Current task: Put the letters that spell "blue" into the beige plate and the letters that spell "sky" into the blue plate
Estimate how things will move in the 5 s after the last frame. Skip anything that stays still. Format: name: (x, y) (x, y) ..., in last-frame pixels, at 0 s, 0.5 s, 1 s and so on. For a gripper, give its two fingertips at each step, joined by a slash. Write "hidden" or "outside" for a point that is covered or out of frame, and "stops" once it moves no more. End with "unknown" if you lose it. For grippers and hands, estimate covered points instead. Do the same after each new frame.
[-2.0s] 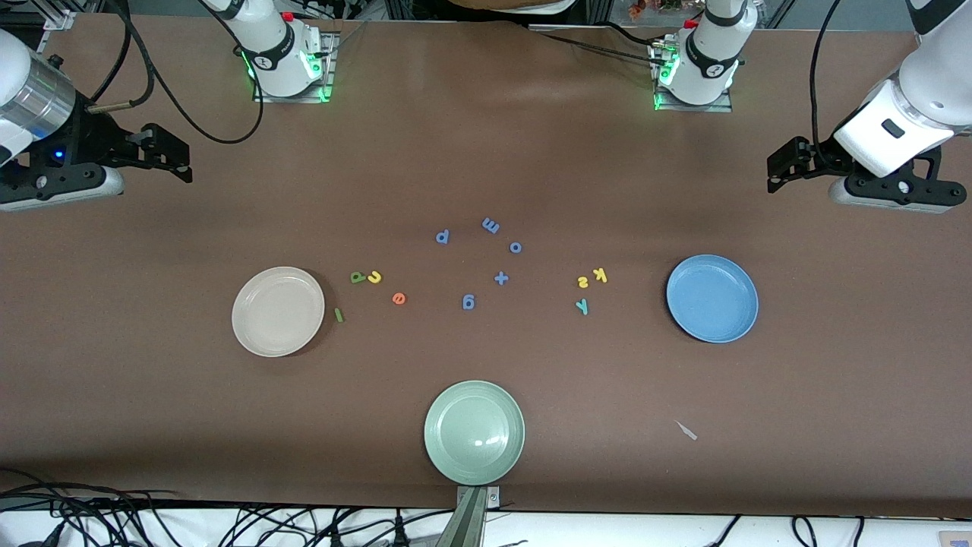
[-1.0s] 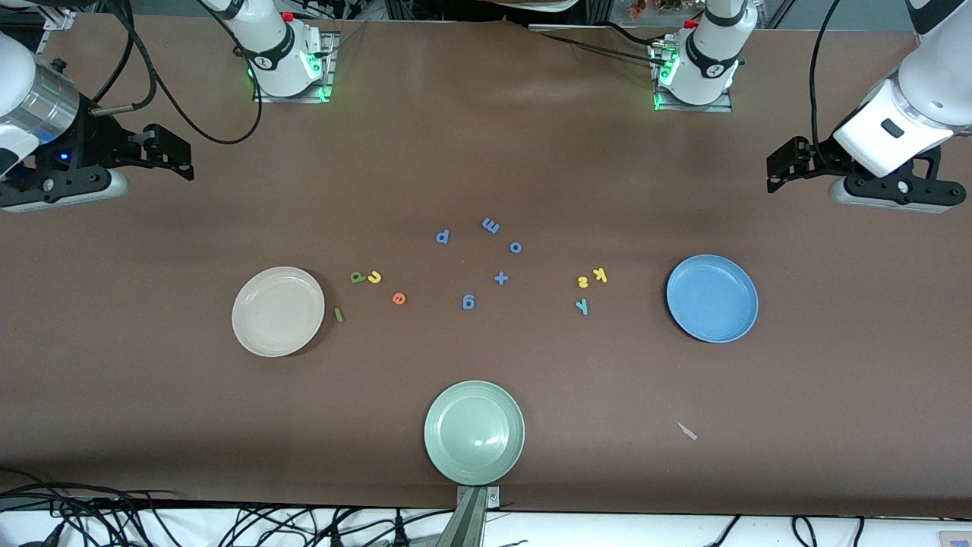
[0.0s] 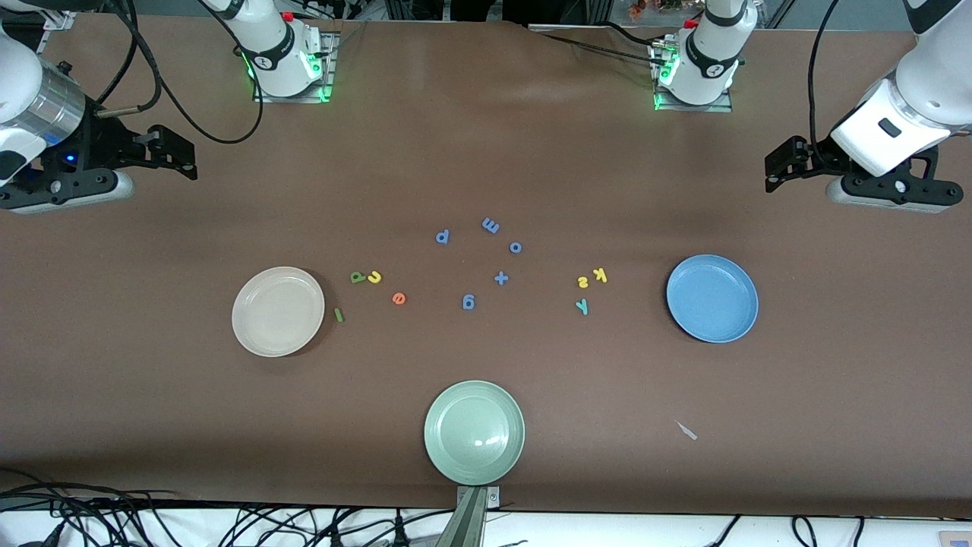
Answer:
robot's left gripper: (769, 187)/(829, 193) (769, 187)/(829, 193) (768, 186)/(829, 193) (768, 186)/(828, 193) (768, 186)/(828, 193) (767, 186)/(827, 193) (754, 183)/(816, 192) (763, 185)/(826, 193) (735, 201)/(792, 210) (673, 233)/(722, 247) (634, 265)/(678, 272)
robot's right gripper: (132, 186)/(193, 175) (133, 186)/(194, 175) (133, 186)/(194, 176) (131, 186)/(192, 176) (129, 186)/(190, 176) (131, 188)/(192, 178) (140, 192)/(199, 182) (221, 243)/(274, 237) (319, 299)/(364, 295) (327, 323)/(369, 320) (323, 331)/(362, 327)

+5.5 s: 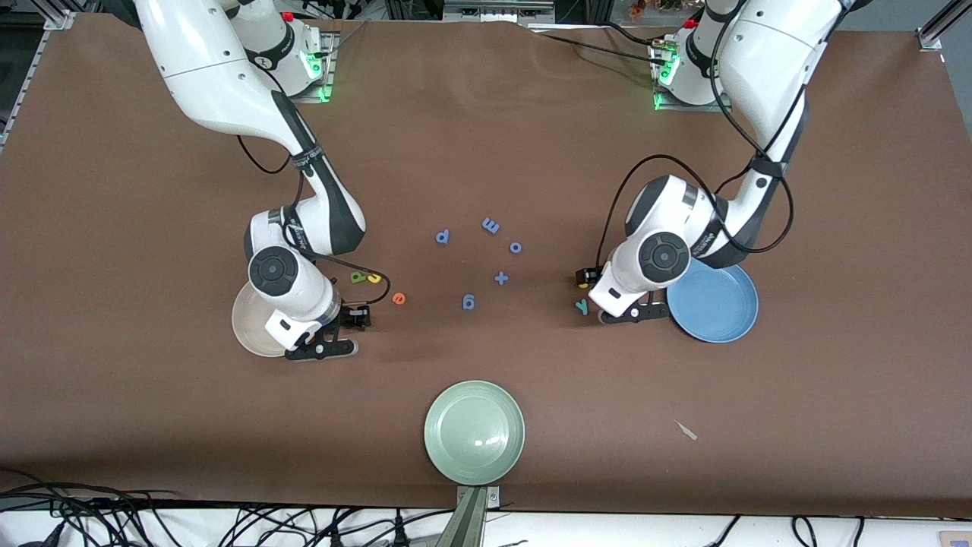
robot's left gripper: (587, 277)/(627, 273) (586, 276)/(623, 267) (591, 275)/(619, 268) (600, 274)/(609, 272) (641, 269)/(652, 267) (706, 286)/(717, 285) (691, 292)/(720, 290) (623, 279)/(665, 283) (562, 280)/(602, 280) (563, 282)/(601, 283) (574, 282)/(590, 283)
robot's right gripper: (333, 331)/(361, 327) (332, 327)/(359, 322) (329, 314)/(353, 310) (329, 313)/(342, 311) (332, 314)/(343, 312) (337, 314)/(341, 313) (304, 316)/(308, 315) (285, 313)/(301, 309) (309, 299)/(342, 298) (339, 282)/(368, 290) (341, 268)/(369, 277)

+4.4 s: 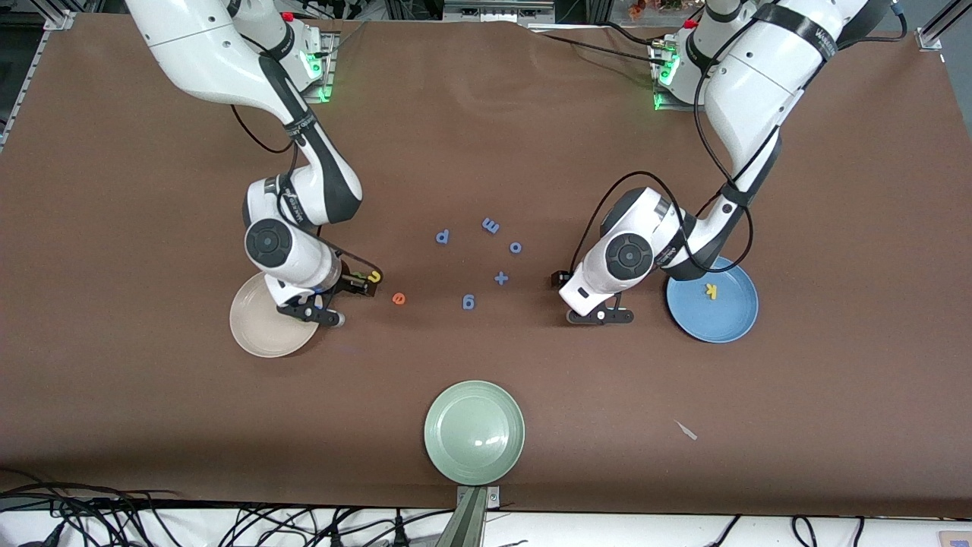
robot's left gripper: (563, 283)/(601, 283) (572, 282)/(592, 282) (592, 283)/(601, 283) (656, 292)/(666, 291) (699, 296)/(711, 298) (653, 290)/(692, 296) (589, 288)/(631, 289) (563, 303)/(603, 299) (565, 307)/(596, 302) (582, 311)/(591, 309) (606, 311)/(610, 311)

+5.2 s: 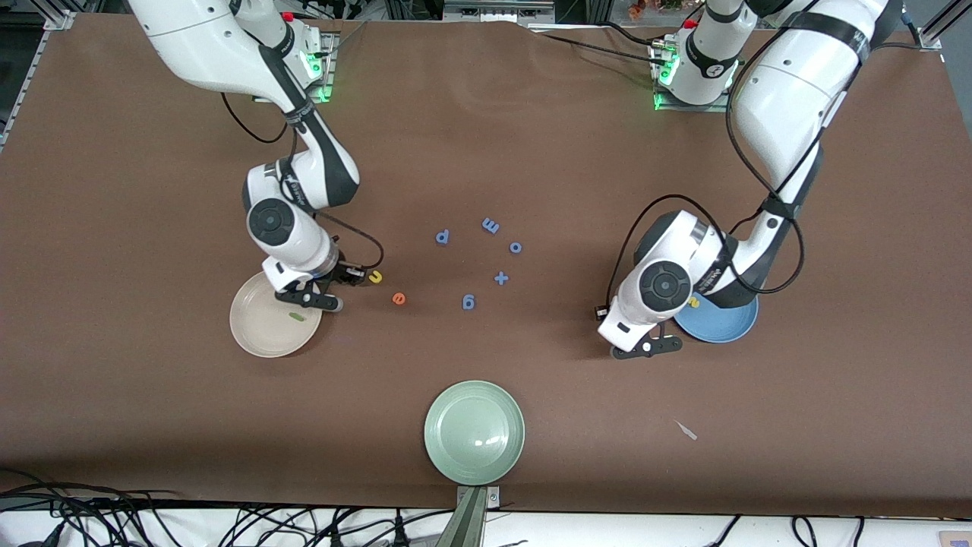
yellow letter u: (375, 277) (375, 277) (375, 277) hidden hidden hidden hidden hidden hidden (292, 296) hidden
robot's left gripper: (617, 313)/(622, 312) (683, 311)/(688, 311) (704, 309)/(731, 316) (664, 308)/(708, 324) (702, 309)/(755, 325) (770, 282)/(827, 287) (755, 215)/(811, 217) (763, 220)/(819, 221) stops
robot's right gripper: (342, 281)/(353, 283) (290, 301)/(302, 301) (285, 300)/(312, 301) (329, 287)/(356, 291) (356, 277)/(382, 282) (364, 276)/(389, 281) (367, 277)/(384, 281) (357, 284)/(369, 286) (289, 300)/(303, 299) (278, 288)/(300, 287) (284, 291)/(317, 291)

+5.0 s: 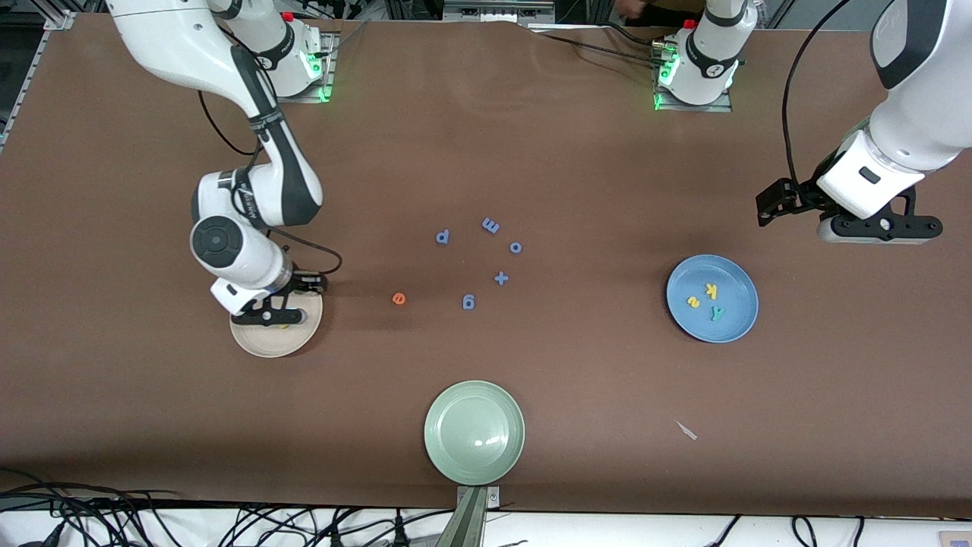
orange letter e: (399, 298) (399, 298) hidden hidden hidden hidden hidden hidden hidden (282, 286) hidden
robot's right gripper: (286, 291)/(318, 291) (344, 295)/(377, 298) (378, 299)/(409, 304) (386, 302)/(417, 307) (387, 298)/(416, 303) (393, 302)/(404, 304) (342, 310)/(354, 311) (274, 297)/(287, 296) (275, 282)/(296, 281) (271, 292)/(300, 289) (261, 290)/(298, 287)

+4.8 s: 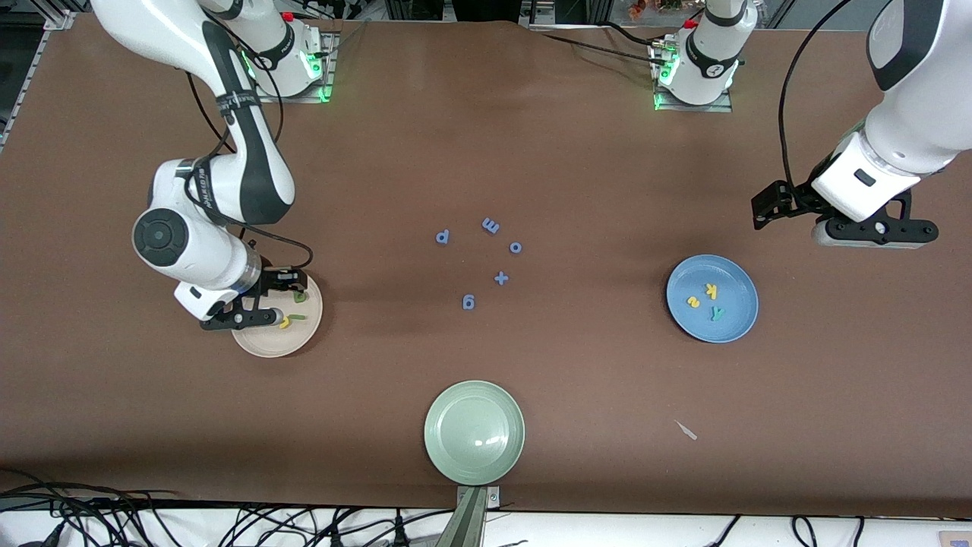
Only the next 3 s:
robot's right gripper: (267, 292)/(300, 289) (225, 275)/(276, 270) (149, 243)/(209, 238) (114, 206)/(175, 202) (119, 202)/(179, 198) stops

